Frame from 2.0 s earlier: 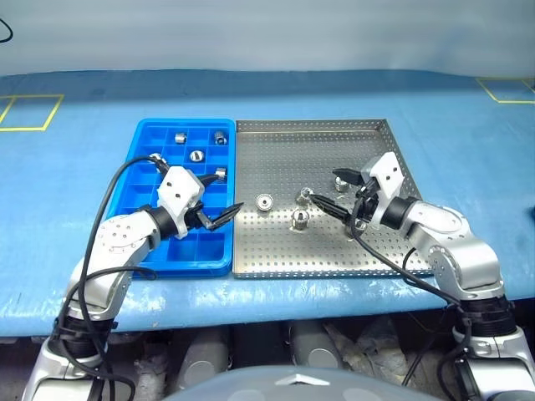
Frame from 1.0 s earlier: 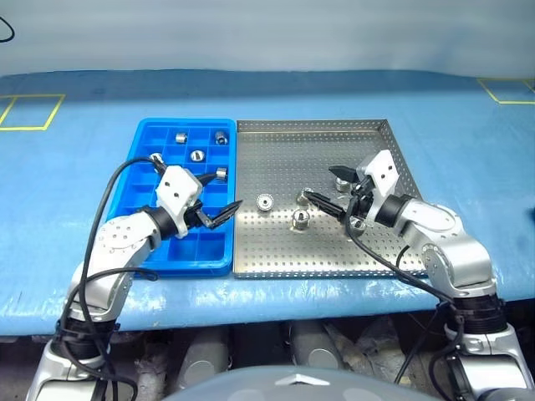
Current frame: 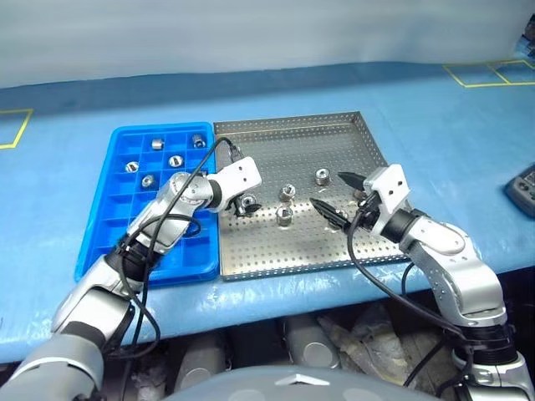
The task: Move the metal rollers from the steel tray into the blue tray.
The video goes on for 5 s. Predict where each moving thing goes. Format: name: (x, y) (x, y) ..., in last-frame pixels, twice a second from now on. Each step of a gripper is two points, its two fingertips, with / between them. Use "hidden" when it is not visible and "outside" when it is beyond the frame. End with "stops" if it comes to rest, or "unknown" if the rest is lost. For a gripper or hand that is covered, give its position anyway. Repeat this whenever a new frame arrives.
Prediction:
metal roller: (248, 202) (243, 204) (240, 205) (237, 179) (132, 174) (140, 186) (153, 193) (145, 196) (104, 223) (88, 234) (91, 232)
metal roller: (284, 216) (280, 216) (277, 216) (280, 216) (300, 220) (311, 221) (311, 221) (303, 219) (271, 216) (259, 215) (262, 214)
metal roller: (288, 193) (283, 193) (280, 192) (283, 192) (305, 196) (316, 198) (316, 198) (308, 197) hidden hidden hidden
metal roller: (323, 177) (318, 176) (315, 175) (317, 175) hidden hidden hidden (343, 183) (307, 174) (292, 170) (295, 170)
metal roller: (337, 220) (332, 218) (330, 217) (334, 216) (355, 228) (364, 233) (364, 233) (358, 228) (324, 213) (312, 208) (314, 208)
metal roller: (361, 193) (356, 191) (353, 189) hidden (385, 200) hidden (395, 206) hidden (336, 181) stops
left gripper: (252, 181)/(262, 206) (245, 188)/(255, 208) (241, 193)/(252, 209) (236, 170)/(251, 185) (132, 165)/(147, 173) (138, 178)/(153, 185) (142, 175)/(168, 183) (261, 162)/(282, 189) (282, 174)/(303, 203) (273, 188)/(291, 212) (269, 194)/(283, 214)
right gripper: (337, 174)/(309, 199) (338, 172)/(309, 196) (338, 170)/(309, 195) (318, 178)/(294, 204) (297, 179)/(278, 210) (293, 176)/(276, 209) (295, 178)/(277, 211) (330, 187)/(307, 217) (352, 195)/(325, 222) (353, 193)/(324, 220) (348, 190)/(320, 217)

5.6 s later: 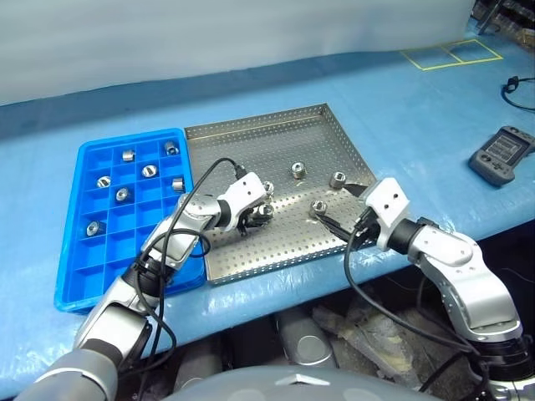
metal roller: (95, 229) hidden hidden (160, 190) hidden hidden hidden (117, 213) (94, 227) (97, 226) (113, 215)
metal roller: (265, 212) (237, 203) (203, 190) (150, 219) hidden hidden hidden hidden (90, 278) (92, 277) (106, 265)
metal roller: (267, 190) (273, 190) (282, 191) hidden hidden hidden (313, 198) (286, 193) (266, 189) (264, 187) (276, 188)
metal roller: (298, 170) (306, 172) (316, 174) (354, 187) hidden hidden hidden (322, 177) (299, 171) (301, 172) (317, 174)
metal roller: (318, 209) (324, 212) (332, 216) hidden hidden hidden (359, 232) hidden (318, 211) (319, 211) (333, 215)
metal roller: (337, 180) (345, 184) (356, 188) (396, 207) (402, 210) (397, 207) (393, 205) (362, 191) (338, 181) (338, 181) hidden
left gripper: (263, 201)/(273, 216) (233, 192)/(247, 208) (196, 180)/(213, 197) (142, 210)/(162, 223) (157, 202)/(178, 216) (199, 176)/(223, 194) (242, 150)/(267, 172) (260, 163)/(279, 185) (264, 177)/(278, 198) (259, 177)/(271, 192) (250, 167)/(265, 183)
right gripper: (343, 185)/(314, 214) (323, 186)/(299, 216) (298, 187)/(281, 219) (279, 188)/(265, 221) (284, 186)/(270, 220) (300, 183)/(283, 216) (316, 180)/(295, 211) (330, 187)/(308, 218) (336, 189)/(313, 220) (332, 188)/(308, 218) (319, 185)/(296, 215)

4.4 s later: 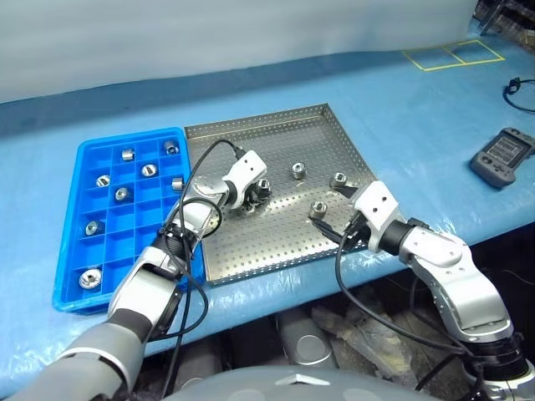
metal roller: (94, 227) (111, 217) (113, 216) (104, 222) (103, 223) (104, 221) hidden (155, 191) hidden hidden (140, 199)
metal roller: (90, 278) (104, 266) (106, 265) (98, 272) (98, 273) (100, 270) (115, 256) hidden hidden hidden hidden
metal roller: (262, 187) (274, 188) (275, 188) (266, 187) (256, 180) (228, 169) (157, 183) (159, 206) (167, 204) hidden hidden
metal roller: (298, 171) (315, 174) (316, 174) (307, 172) (307, 172) (310, 173) (339, 181) (356, 188) (354, 186) hidden (343, 181)
metal roller: (318, 211) (331, 214) (332, 215) (325, 212) (325, 212) (326, 213) hidden hidden hidden (363, 232) (355, 225)
metal roller: (338, 181) hidden hidden (346, 184) (346, 184) (350, 186) (379, 199) (398, 208) (396, 207) (398, 208) hidden
left gripper: (260, 178)/(272, 193) (251, 169)/(265, 184) (259, 175)/(272, 190) (265, 176)/(277, 194) (252, 171)/(266, 186) (223, 160)/(240, 175) (151, 175)/(169, 187) (154, 196)/(172, 209) (169, 189)/(190, 204) (201, 177)/(230, 199) (240, 182)/(264, 214)
right gripper: (334, 188)/(310, 219) (320, 185)/(298, 216) (319, 187)/(296, 217) (323, 191)/(299, 220) (317, 193)/(295, 222) (304, 195)/(284, 226) (290, 193)/(274, 225) (287, 191)/(272, 224) (296, 186)/(278, 218) (322, 171)/(298, 195) (354, 165)/(328, 174)

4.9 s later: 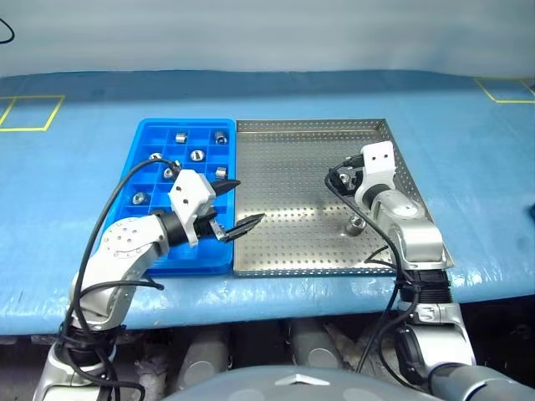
metal roller: (140, 199) (139, 200) (138, 200) (144, 197) (151, 193) (153, 192) (147, 195) (141, 198) (127, 206) (118, 212) (110, 217)
metal roller: hidden hidden hidden hidden hidden (172, 218) (166, 220) (160, 222) hidden hidden hidden
metal roller: (344, 181) (340, 180) (338, 180) (282, 181) (226, 182) (194, 181) hidden hidden hidden hidden (166, 205)
metal roller: (355, 226) (353, 225) (353, 225) (359, 229) (364, 232) (367, 234) (362, 229) (357, 225) (348, 221) (341, 217) (333, 212)
metal roller: hidden (381, 199) (381, 199) (388, 204) (394, 208) (398, 211) hidden hidden hidden hidden (354, 188)
left gripper: (241, 182)/(265, 214) (239, 181)/(262, 214) (236, 180)/(260, 212) (207, 191)/(236, 219) (179, 202)/(213, 226) (168, 207)/(205, 228) (202, 197)/(234, 221) (237, 186)/(263, 213) (244, 188)/(270, 216) (245, 191)/(270, 218) (245, 193)/(269, 221)
right gripper: (355, 163)/(329, 171) (351, 170)/(326, 183) (345, 172)/(329, 183) (288, 173)/(273, 186) (231, 174)/(217, 190) (213, 176)/(199, 193) (281, 185)/(261, 204) (349, 195)/(323, 214) (351, 198)/(327, 213) (347, 202)/(325, 215) (341, 204)/(322, 215)

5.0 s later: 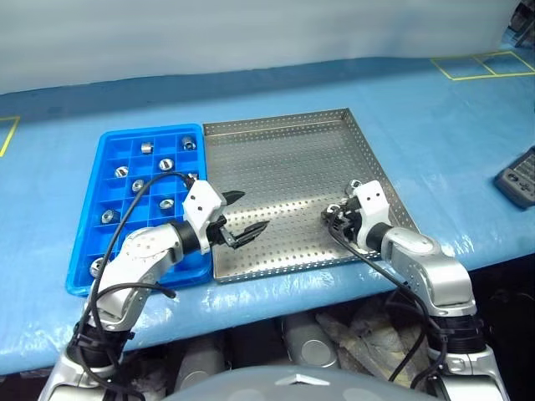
metal roller: (110, 217) (138, 201) (162, 188) (162, 188) (166, 186) (149, 196) (131, 205) (125, 208) hidden (158, 190) (159, 190)
metal roller: (99, 267) (125, 248) (146, 231) (145, 231) hidden hidden (112, 258) (113, 256) hidden (143, 235) (144, 234)
metal roller: hidden hidden (180, 214) (179, 214) (183, 214) (167, 222) (152, 230) (147, 231) hidden (176, 216) (176, 216)
metal roller: (166, 205) (192, 197) (215, 190) (214, 190) (218, 189) (202, 194) (185, 199) (181, 200) (190, 197) (207, 193) (211, 191)
metal roller: (333, 212) (264, 208) (204, 212) (201, 229) (201, 237) hidden hidden hidden (184, 251) (195, 246) (199, 245)
metal roller: (354, 188) (382, 203) (406, 217) (405, 216) (409, 219) (391, 208) (373, 198) (365, 192) (295, 183) (240, 189) (229, 209)
left gripper: (245, 193)/(269, 221) (192, 213)/(225, 237) (152, 228)/(191, 250) (152, 227)/(191, 248) (196, 201)/(232, 226) (220, 199)/(251, 225) (243, 197)/(271, 223) (248, 194)/(275, 221) (201, 195)/(233, 221) (151, 205)/(191, 229) (149, 204)/(189, 228)
right gripper: (341, 204)/(322, 215) (265, 200)/(252, 215) (202, 203)/(193, 222) (199, 219)/(190, 240) (266, 150)/(240, 172) (310, 164)/(284, 178) (354, 178)/(328, 185) (369, 183)/(351, 189) (291, 175)/(276, 185) (234, 181)/(222, 195) (227, 187)/(210, 210)

